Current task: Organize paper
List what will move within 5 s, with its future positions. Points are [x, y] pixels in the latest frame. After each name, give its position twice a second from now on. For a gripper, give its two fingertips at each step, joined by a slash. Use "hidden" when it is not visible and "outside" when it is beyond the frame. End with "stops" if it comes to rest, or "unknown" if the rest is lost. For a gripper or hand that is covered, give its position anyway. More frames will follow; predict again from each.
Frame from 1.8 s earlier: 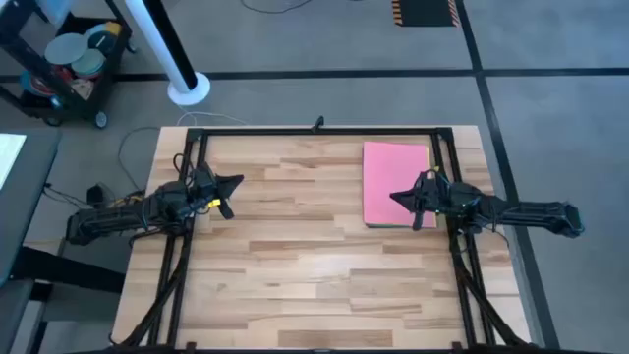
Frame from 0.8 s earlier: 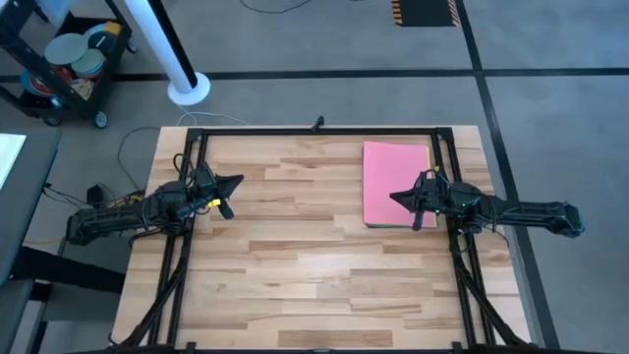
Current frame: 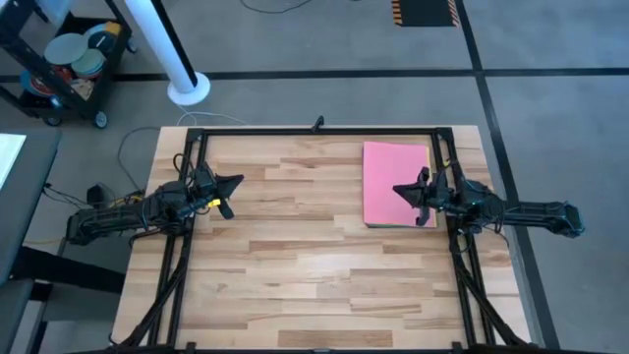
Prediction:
pink paper sheet: [398, 184] [398, 184] [398, 182] [398, 181] [398, 179] [398, 178] [398, 178] [398, 178] [398, 177] [397, 190] [394, 227]
robot's left gripper: [244, 177]/[244, 177] [243, 176]/[243, 176] [242, 174]/[242, 174] [245, 179]/[245, 179] [250, 185]/[250, 185] stops
robot's right gripper: [392, 187]/[392, 187] [386, 200]/[386, 199] [388, 220]/[389, 216] [390, 225]/[390, 220] [388, 219]/[388, 218] [384, 225]/[384, 225] [388, 219]/[389, 214] [386, 218]/[387, 213] [389, 216]/[390, 212] [389, 220]/[389, 220] [387, 269]/[387, 269]

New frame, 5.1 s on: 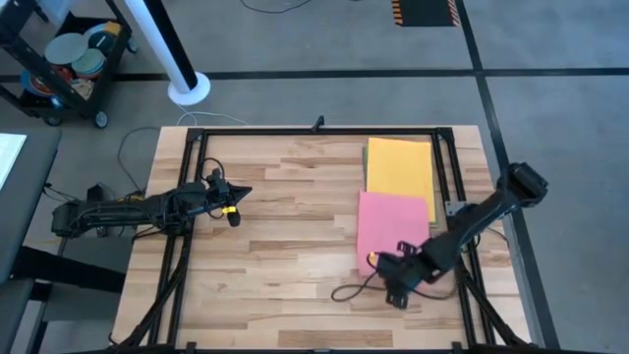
pink paper sheet: [393, 237] [409, 274] [417, 275] [419, 277] [419, 277] [419, 277] [419, 279] [420, 285] stops
robot's right gripper: [388, 283]/[388, 283] [411, 323]/[411, 323] [417, 322]/[417, 322] [425, 327]/[426, 322] [423, 321]/[424, 318] [407, 287]/[407, 287] [404, 298]/[404, 298] [405, 304]/[405, 304] [403, 305]/[403, 305] [394, 272]/[394, 271] [399, 226]/[400, 222]

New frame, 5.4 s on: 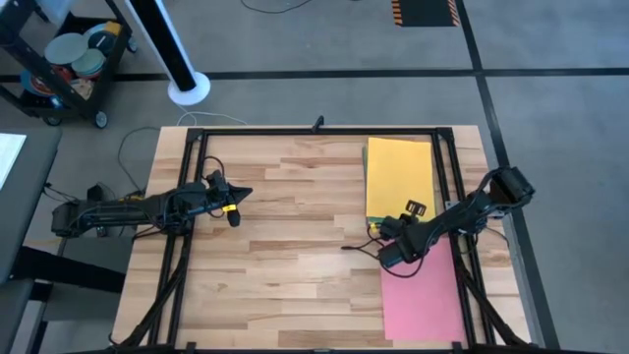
yellow paper sheet: [400, 180] [400, 177] [400, 176] [401, 173] [399, 175] [399, 176] [399, 176] [400, 174] [392, 175] [365, 176] [345, 183]
robot's right gripper: [399, 223]/[400, 219] [398, 221]/[400, 218] [400, 216]/[402, 213] [402, 214]/[403, 212] [395, 218]/[395, 218] [388, 216]/[388, 215] [394, 215]/[396, 211] [398, 215]/[400, 212] [389, 214]/[389, 214] [355, 214]/[355, 214] [329, 210]/[329, 210]

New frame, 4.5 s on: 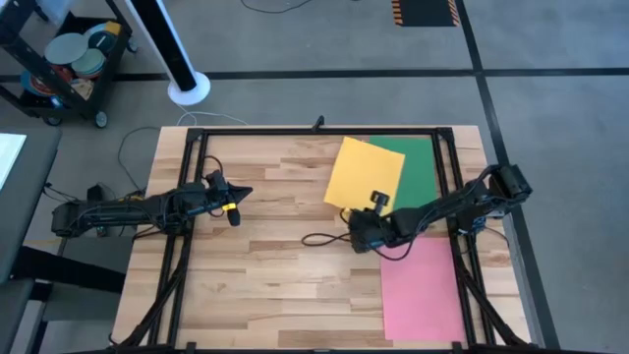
yellow paper sheet: [365, 176] [345, 183] [322, 191] [308, 187] [306, 181] stops
robot's left gripper: [252, 189]/[252, 189] [252, 189]/[252, 189] [252, 189]/[252, 189] [252, 189]/[252, 189] [252, 190]/[252, 190] [254, 195]/[254, 195] [261, 192]/[261, 192] [273, 192]/[273, 192] stops
robot's right gripper: [355, 214]/[355, 214] [329, 210]/[329, 210] [313, 237]/[313, 237] [312, 224]/[312, 224] [309, 210]/[309, 210] [328, 205]/[328, 204] [367, 211]/[368, 210] [374, 218]/[375, 214] [372, 213]/[374, 209] [372, 215]/[373, 211] [377, 210]/[377, 209]

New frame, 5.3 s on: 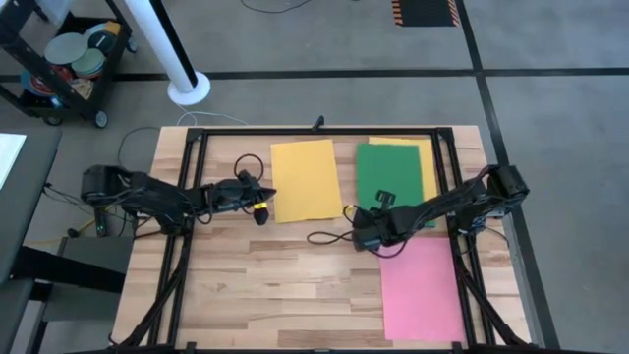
green paper sheet: [389, 183] [351, 221] [333, 267] [328, 275] [329, 271] [329, 270] [329, 271] [325, 277] [322, 284] [327, 285] [327, 285]
robot's left gripper: [277, 191]/[277, 191] [277, 184]/[277, 184] [276, 184]/[276, 184] [277, 195]/[277, 195] [276, 211]/[276, 211] [280, 206]/[280, 206] stops
robot's right gripper: [366, 216]/[366, 216] [341, 258]/[341, 258] [319, 309]/[319, 309] [311, 319]/[312, 317] [331, 291]/[332, 290] [345, 276]/[345, 276] [350, 289]/[350, 289] [352, 301]/[352, 301] [348, 315]/[348, 315] [347, 316]/[347, 316] [356, 263]/[356, 263]

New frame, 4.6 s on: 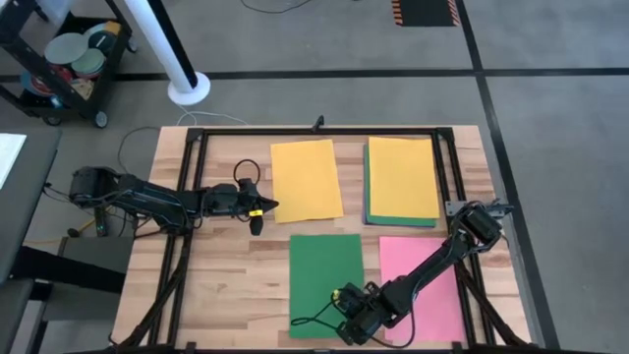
robot's left gripper: [279, 204]/[279, 204] [279, 204]/[279, 204] [278, 204]/[278, 204] [262, 174]/[262, 174] [274, 167]/[274, 167] [279, 167]/[279, 167] [278, 178]/[278, 178] [282, 183]/[282, 183] stops
robot's right gripper: [345, 316]/[345, 316] [362, 254]/[362, 254] [380, 231]/[380, 230] [373, 216]/[374, 215] [372, 215]/[372, 215] [372, 215]/[372, 214] [373, 219]/[375, 215] [382, 222]/[383, 218] [382, 216]/[383, 213] stops

